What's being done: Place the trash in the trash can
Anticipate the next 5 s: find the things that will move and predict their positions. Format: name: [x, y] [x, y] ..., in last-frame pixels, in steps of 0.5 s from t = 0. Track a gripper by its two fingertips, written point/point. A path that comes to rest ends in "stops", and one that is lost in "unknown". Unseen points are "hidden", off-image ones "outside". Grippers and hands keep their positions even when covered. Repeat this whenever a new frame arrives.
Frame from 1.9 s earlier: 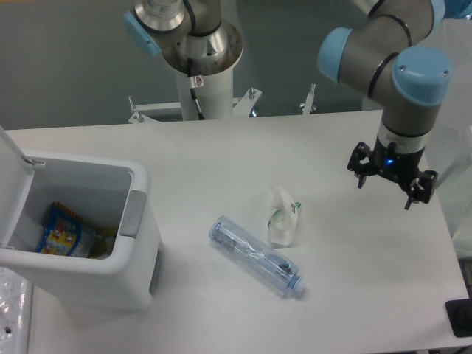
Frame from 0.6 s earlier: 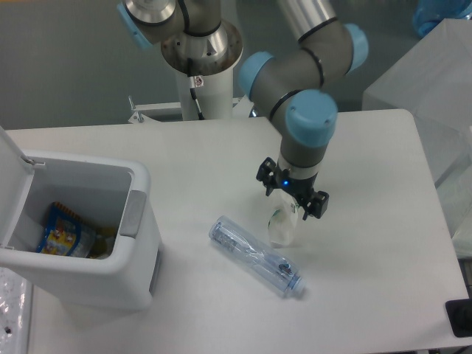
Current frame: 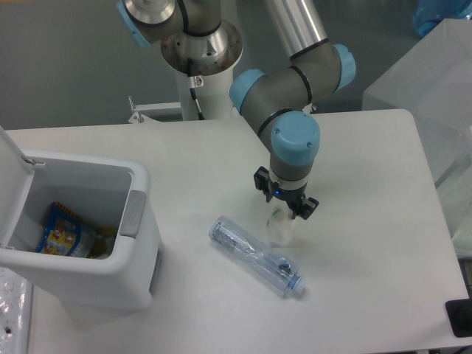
white plastic wrapper with green print: [282, 218] [276, 228] [259, 239] [236, 246] [201, 243] [127, 213] [77, 198] [81, 250] [82, 257] stops
clear plastic water bottle: [257, 257] [253, 261] [246, 271] stops
gripper: [293, 214]/[272, 200] [293, 213]/[293, 213] [267, 219]/[267, 219] [259, 226]/[259, 226] [230, 216]/[230, 216] [151, 177]/[151, 177] [91, 167]/[83, 162] [105, 173]/[55, 136] [248, 203]/[193, 180] [333, 237]/[282, 227] [326, 254]/[280, 250]

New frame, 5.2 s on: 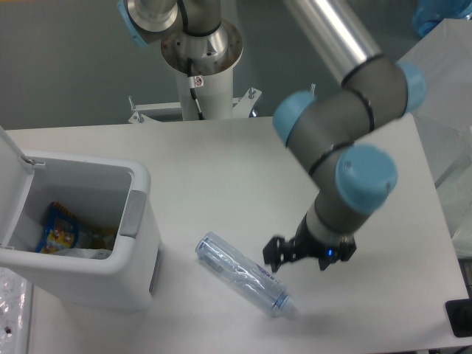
clear plastic water bottle: [244, 274] [244, 274] [244, 274] [244, 274] [244, 274] [246, 277] [248, 286] [250, 295] [237, 291] [176, 245] [87, 207]
gripper: [320, 264]/[275, 265] [303, 289]/[266, 309] [302, 285]/[269, 310] [303, 294]/[279, 318] [300, 297]/[283, 316] [294, 308]/[291, 313] [305, 322]/[305, 322] [317, 346]/[316, 346] [297, 338]/[297, 338] [226, 275]/[225, 274] [55, 205]/[54, 205]

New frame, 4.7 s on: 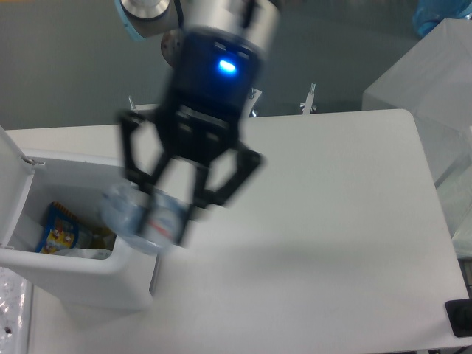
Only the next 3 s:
clear plastic water bottle: [143, 218] [43, 198] [49, 214] [60, 236] stops
gripper: [170, 232]/[169, 232] [2, 204]/[1, 203] outside [41, 223]/[6, 192] [163, 198]/[110, 170] [324, 221]/[268, 210] [370, 236]/[322, 222]

